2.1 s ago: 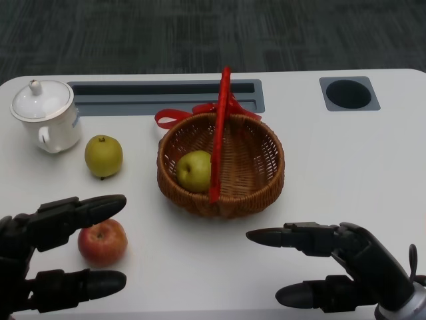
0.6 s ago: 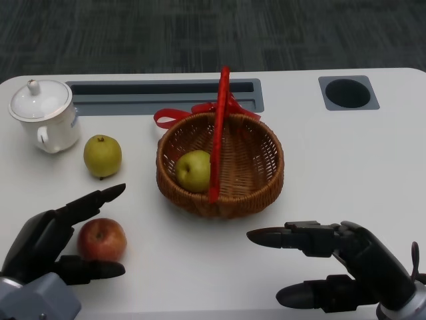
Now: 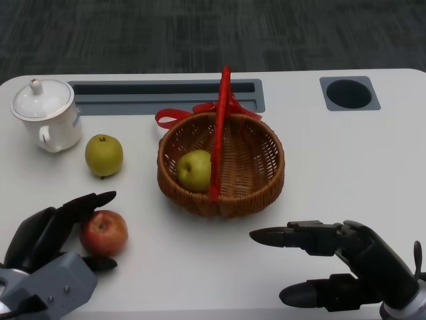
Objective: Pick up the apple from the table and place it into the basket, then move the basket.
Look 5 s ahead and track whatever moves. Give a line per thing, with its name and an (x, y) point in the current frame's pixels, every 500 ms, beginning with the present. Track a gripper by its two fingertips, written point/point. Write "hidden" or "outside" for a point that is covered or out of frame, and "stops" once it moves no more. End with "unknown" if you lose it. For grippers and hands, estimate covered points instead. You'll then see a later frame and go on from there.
red apple: (104, 233) (106, 225) (117, 217) (128, 169) (168, 133) (189, 154) (210, 175) (223, 174) (234, 168) (236, 165) (238, 164)
left gripper: (116, 193)/(117, 264) (113, 189)/(118, 249) (125, 181)/(129, 245) (136, 132)/(141, 202) (180, 95)/(176, 167) (184, 97)/(184, 175) (189, 99)/(191, 182) (180, 108)/(180, 195) (168, 118)/(165, 208) (149, 140)/(144, 221) (143, 147)/(138, 224)
right gripper: (250, 235)/(280, 295) (250, 235)/(280, 296) (248, 237)/(278, 298) (247, 239)/(278, 300) (244, 238)/(274, 299) (245, 240)/(274, 302) (245, 242)/(274, 304) (250, 222)/(282, 280) (257, 196)/(292, 249) (240, 187)/(277, 231) (231, 186)/(268, 223)

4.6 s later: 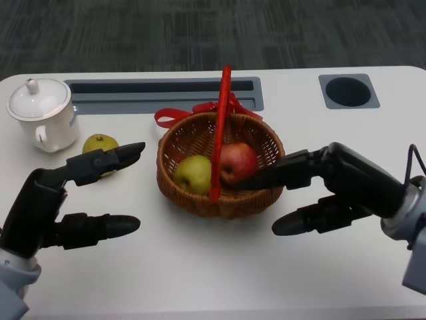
red apple: (236, 164) (238, 164) (240, 166) (244, 174) (227, 163) (220, 153) (228, 160) (234, 177) (256, 169) (302, 125) (316, 123)
green pear: (195, 175) (196, 175) (198, 176) (201, 180) (190, 178) (184, 166) (189, 168) (195, 185) (217, 174) (262, 122) (277, 118)
wicker basket with red handle: (221, 162) (222, 162) (224, 162) (226, 166) (214, 161) (207, 154) (212, 155) (216, 164) (238, 155) (285, 118) (300, 113)
left gripper: (145, 145)/(140, 223) (142, 148)/(138, 224) (140, 151)/(137, 225) (141, 154)/(139, 228) (135, 149)/(138, 221) (128, 144)/(136, 215) (126, 148)/(135, 218) (124, 156)/(133, 226) (120, 162)/(130, 230) (111, 162)/(122, 229) (103, 177)/(114, 244)
right gripper: (235, 186)/(272, 229) (231, 186)/(266, 222) (227, 190)/(262, 219) (229, 204)/(262, 230) (221, 191)/(248, 220) (220, 164)/(243, 190) (222, 172)/(246, 194) (222, 202)/(249, 220) (242, 194)/(268, 214) (293, 129)/(310, 161) (304, 128)/(321, 160)

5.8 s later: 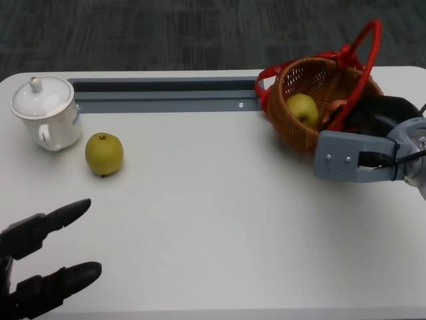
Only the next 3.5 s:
red apple: (338, 118) (330, 111) stops
green pear: (300, 111) (296, 119) (292, 119) stops
left gripper: (91, 201)/(101, 268) (98, 196)/(109, 260) (104, 190)/(114, 252) (107, 182)/(116, 241) (110, 175)/(116, 235) (114, 174)/(118, 234) (117, 174)/(119, 235) (119, 173)/(120, 236)
right gripper: (322, 127)/(337, 160) (317, 111)/(329, 162) (339, 90)/(338, 163) (357, 64)/(362, 145) (366, 63)/(370, 155) (325, 98)/(334, 185) (271, 142)/(287, 219) (239, 169)/(259, 240)

